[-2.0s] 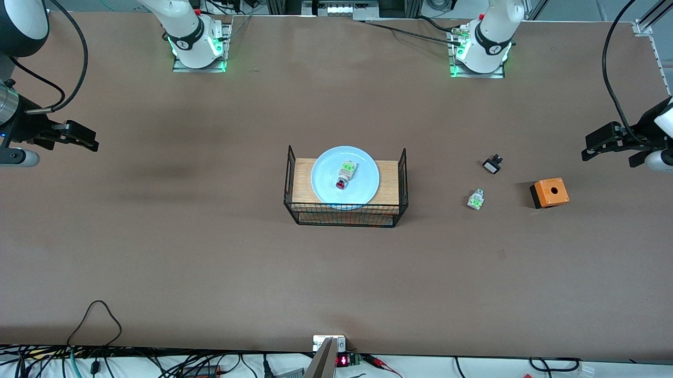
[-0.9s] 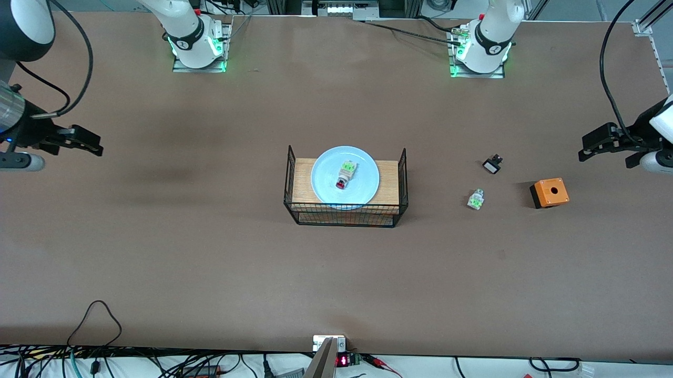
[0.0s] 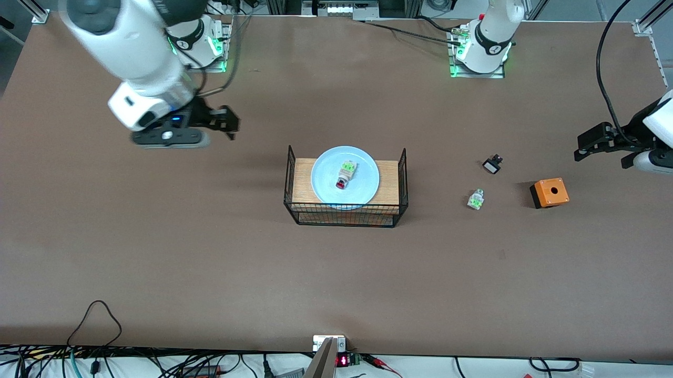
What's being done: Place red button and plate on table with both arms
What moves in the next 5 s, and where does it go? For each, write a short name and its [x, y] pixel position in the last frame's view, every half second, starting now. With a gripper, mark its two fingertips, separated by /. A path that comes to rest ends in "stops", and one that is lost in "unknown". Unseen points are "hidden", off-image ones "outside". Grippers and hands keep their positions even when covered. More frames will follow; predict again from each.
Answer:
robot's left gripper: [577, 157]/[620, 164] [578, 158]/[622, 164] [578, 158]/[621, 164] [531, 150]/[573, 163] [473, 132]/[512, 152] [429, 126]/[463, 149] [393, 126]/[424, 147] [387, 127]/[418, 149] [349, 132]/[376, 153] [341, 146]/[370, 164] [343, 166]/[372, 183]
robot's right gripper: [193, 137]/[232, 137] [199, 146]/[237, 149] [177, 161]/[213, 166] [164, 164]/[200, 171] [156, 166]/[192, 175] [156, 166]/[192, 175] [151, 167]/[187, 176] [151, 167]/[187, 176] [149, 168]/[185, 177] stops

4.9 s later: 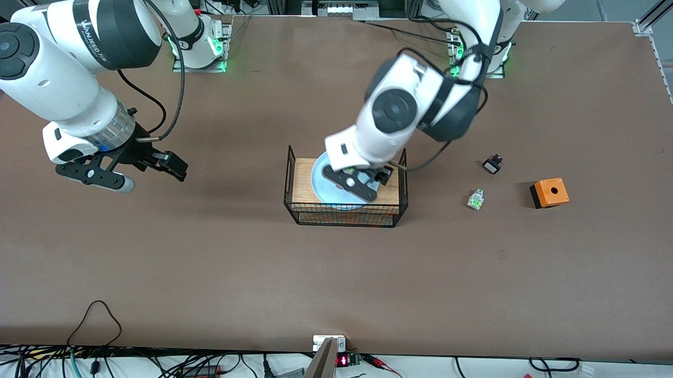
red push button: hidden hidden hidden hidden hidden hidden hidden hidden [545, 136] [580, 164] [546, 194]
robot's left gripper: [340, 161]/[370, 179] [338, 165]/[365, 182] [329, 157]/[355, 175] [334, 160]/[357, 177] [338, 164]/[353, 175] [341, 158]/[353, 166] [358, 140]/[371, 149] [437, 119]/[454, 128] [538, 117]/[558, 125] [569, 155]/[588, 160] [537, 181]/[554, 187]

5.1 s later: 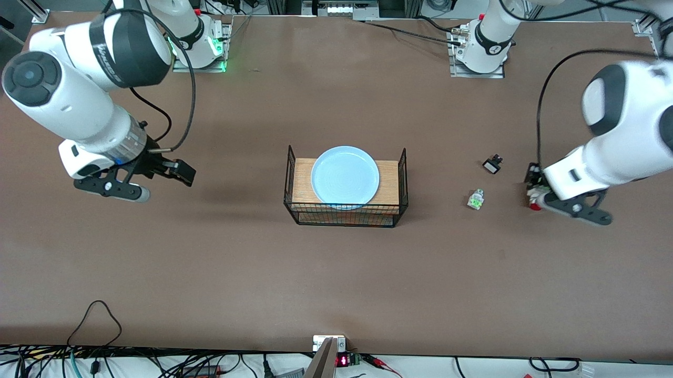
red push button: [537, 198] hidden hidden hidden hidden hidden hidden [489, 238] stops
robot's left gripper: [529, 186]/[545, 192] [498, 207]/[512, 213] [485, 210]/[497, 216] [479, 219]/[492, 225] [484, 230]/[496, 237] [484, 234]/[495, 240] [480, 232]/[497, 241] [482, 236]/[510, 252] [525, 218]/[558, 234] [541, 192]/[578, 209] [565, 175]/[605, 190]
robot's right gripper: [153, 175]/[189, 182] [166, 178]/[202, 184] [193, 171]/[226, 177] [266, 141]/[300, 149] [312, 138]/[342, 150] [316, 147]/[342, 165] [308, 151]/[330, 172] [313, 150]/[332, 167] [319, 154]/[328, 163] [325, 157]/[327, 158] [330, 146]/[330, 146]

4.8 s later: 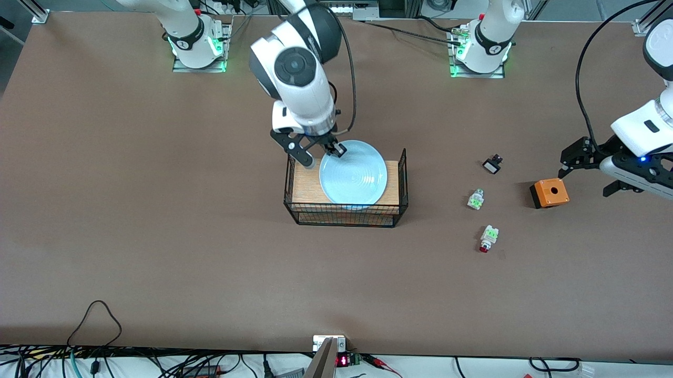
light blue plate: [353, 175] [340, 173] [277, 185] [209, 191] [171, 185] [172, 180] [183, 180] stops
robot's left gripper: [560, 177]/[601, 194] [566, 170]/[606, 185] [564, 164]/[603, 178] [563, 134]/[605, 141] [572, 119]/[617, 120] [575, 123]/[620, 124] [568, 142]/[611, 143] [566, 151]/[610, 153] [559, 160]/[601, 162] stops
robot's right gripper: [329, 151]/[330, 152] [313, 146]/[313, 147] [239, 165]/[240, 166] [175, 178]/[176, 178] [123, 175]/[124, 175] [145, 173]/[146, 173] [149, 172]/[153, 172] [121, 171]/[147, 173] [90, 166]/[125, 168] [51, 156]/[90, 160] [52, 159]/[91, 162]

